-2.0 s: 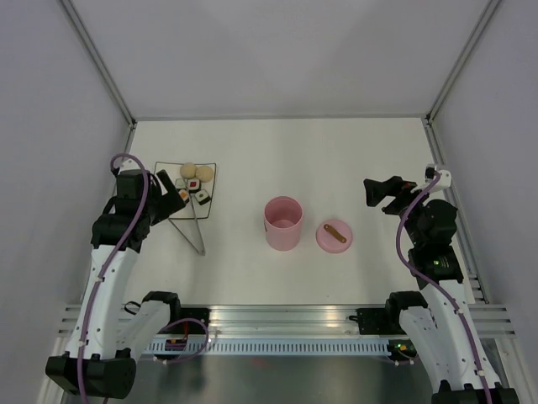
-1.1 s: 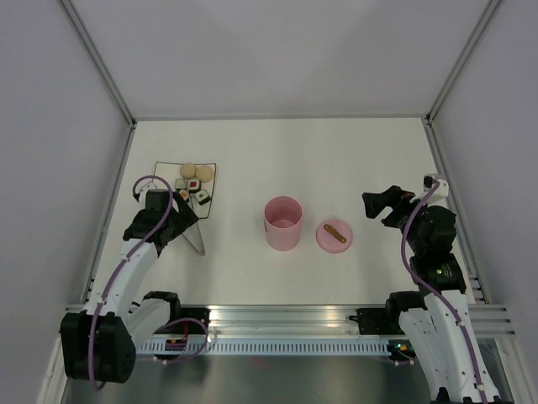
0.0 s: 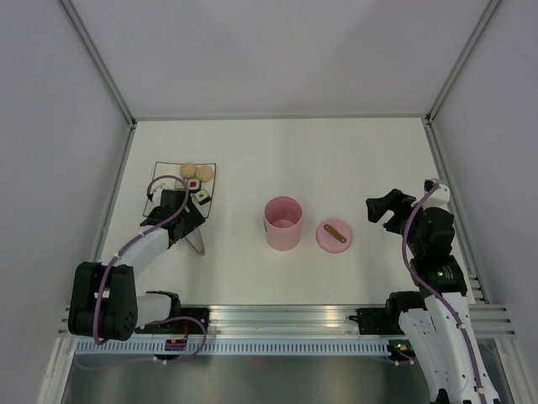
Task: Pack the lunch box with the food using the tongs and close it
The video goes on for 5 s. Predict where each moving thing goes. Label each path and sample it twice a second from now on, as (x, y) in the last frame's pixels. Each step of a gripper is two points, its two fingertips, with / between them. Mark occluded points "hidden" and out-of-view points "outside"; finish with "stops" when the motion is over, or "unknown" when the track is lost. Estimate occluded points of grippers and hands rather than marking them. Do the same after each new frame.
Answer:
metal tongs: (185, 219) (185, 219) (184, 211) (180, 202) (180, 200) (181, 203) (179, 203) (180, 204) (180, 206) (179, 206) (179, 197)
sushi roll with orange centre: hidden hidden hidden (186, 196) (186, 196) (186, 196) (186, 196) hidden hidden (185, 195) (185, 182)
robot's left gripper: (179, 233)/(199, 220) (181, 232)/(198, 220) (184, 226)/(194, 218) (175, 209)/(187, 200) (175, 218)/(190, 211) (173, 220)/(189, 214) (172, 221)/(187, 216) (173, 218)/(188, 214) (175, 217)/(187, 214) (171, 218)/(183, 215) (170, 213)/(181, 210)
robot's right gripper: (369, 200)/(394, 207) (367, 201)/(392, 208) (367, 202)/(391, 209) (361, 200)/(385, 206) (363, 207)/(386, 215) (362, 213)/(385, 222) (360, 216)/(383, 226) stops

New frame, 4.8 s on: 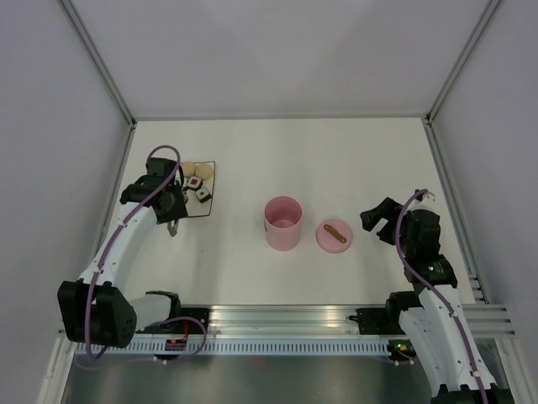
metal tongs: (178, 206) (179, 185) (225, 184) (243, 219) (253, 224) (255, 223) (230, 214) (203, 205) (200, 200) (202, 203) (202, 206)
sushi roll with orange centre: (183, 194) (187, 166) (251, 162) (271, 200) (282, 221) stops
robot's left gripper: (170, 219)/(181, 216) (174, 194)/(185, 191) (222, 195)/(233, 199) (238, 232)/(248, 238) (243, 230)/(252, 236) (241, 227)/(256, 235) (234, 213)/(250, 220) (178, 206)/(196, 203) (192, 207)/(208, 204) (193, 216)/(210, 211) (198, 215)/(210, 212)
robot's right gripper: (363, 214)/(385, 224) (366, 216)/(388, 231) (374, 215)/(395, 233) (377, 222)/(398, 240) (375, 227)/(395, 244) (373, 229)/(393, 246) (373, 229)/(393, 246) (369, 228)/(389, 244) (368, 227)/(388, 243) stops

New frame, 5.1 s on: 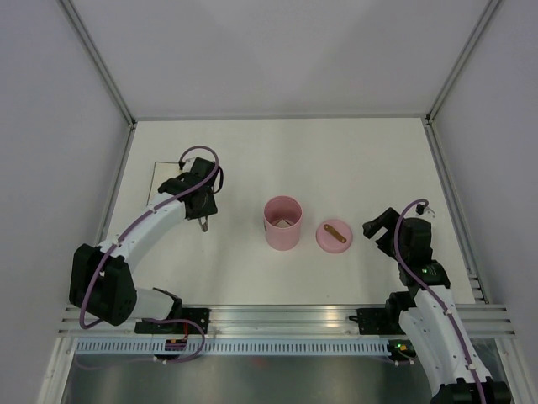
metal tongs: (203, 206) (211, 170) (248, 211) (252, 227) (257, 224) (261, 223) (215, 186) (175, 191) stops
sushi roll with green centre: hidden (227, 146) (281, 194) (281, 211) (280, 212) (286, 222) stops
robot's left gripper: (198, 214)/(208, 211) (206, 179)/(216, 179) (239, 219)/(248, 224) (242, 232)/(251, 238) (249, 229)/(258, 234) (248, 227)/(262, 235) (205, 192)/(222, 193) (167, 206)/(181, 201) (172, 201)/(185, 196) (174, 204)/(187, 200) (172, 205)/(184, 201)
robot's right gripper: (365, 224)/(385, 240) (369, 225)/(389, 242) (380, 219)/(401, 238) (380, 222)/(401, 241) (380, 222)/(401, 241) (380, 223)/(401, 241) (379, 224)/(400, 242) (375, 226)/(397, 242) (370, 226)/(391, 242) stops

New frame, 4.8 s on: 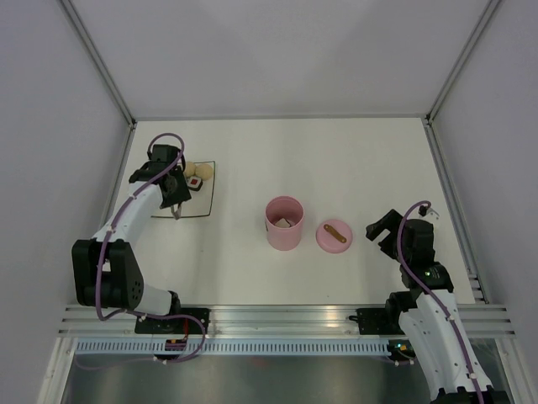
metal tongs: (177, 193) (172, 194) (174, 199) (174, 197) (176, 193) (172, 181) (203, 178) (263, 229) (263, 228) (263, 225) (262, 218)
sushi roll with pale centre: hidden hidden hidden hidden hidden hidden hidden (292, 215) (287, 213) (283, 215) (280, 222)
robot's left gripper: (172, 204)/(184, 200) (164, 205)/(175, 201) (164, 209)/(177, 205) (165, 207)/(178, 203) (170, 206)/(182, 203) (170, 199)/(178, 196) (208, 177)/(218, 178) (252, 234)/(261, 239) (255, 232)/(265, 237) (251, 230)/(261, 234) (251, 224)/(265, 229)
robot's right gripper: (368, 227)/(390, 243) (368, 227)/(389, 243) (367, 227)/(389, 243) (367, 227)/(389, 243) (367, 227)/(389, 242) (367, 226)/(388, 242) (370, 225)/(391, 242) (377, 222)/(398, 240) stops

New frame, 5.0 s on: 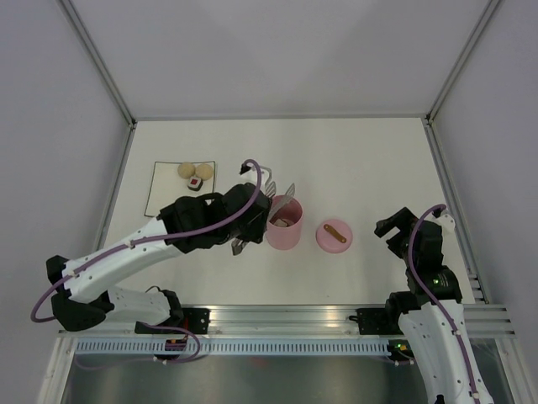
metal tongs: (262, 217) (189, 190) (185, 190) (187, 196) (189, 198) (190, 198) (193, 170) (244, 200) (251, 223) (251, 223) (237, 209)
sushi roll with red centre: (194, 183) (194, 183) (194, 183) (194, 183) hidden hidden (212, 132) (282, 178) (285, 208) (281, 211) (288, 223)
robot's left gripper: (250, 221)/(264, 226) (181, 200)/(196, 197) (176, 201)/(191, 198) (179, 206)/(194, 204) (180, 208)/(195, 206) (184, 208)/(194, 207) (179, 187)/(189, 186) (234, 212)/(242, 217) (239, 229)/(247, 234) (239, 229)/(250, 235) (232, 214)/(245, 220)

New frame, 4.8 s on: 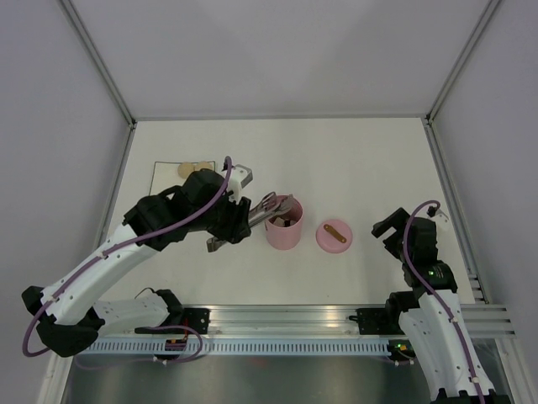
metal tongs: (251, 221) (205, 182) (170, 172) (168, 172) (175, 171) (180, 173) (179, 173) (179, 175) (180, 177) (176, 172) (198, 172)
round tan biscuit: (187, 170) hidden (187, 170) (187, 170) (187, 170) (187, 170) (187, 170) (187, 170) (187, 170) (181, 162) (217, 150)
robot's left gripper: (237, 225)/(250, 232) (197, 188)/(212, 188) (164, 182)/(178, 177) (165, 185)/(177, 179) (172, 181)/(184, 176) (176, 185)/(189, 180) (175, 185)/(187, 180) (174, 184)/(186, 180) (174, 189)/(187, 184) (177, 187)/(186, 184) (172, 164)/(180, 161)
robot's right gripper: (376, 225)/(397, 244) (373, 222)/(394, 240) (367, 208)/(388, 224) (368, 202)/(389, 218) (369, 205)/(391, 221) (370, 206)/(391, 222) (370, 206)/(391, 222) (370, 206)/(391, 222) (369, 207)/(391, 223) stops

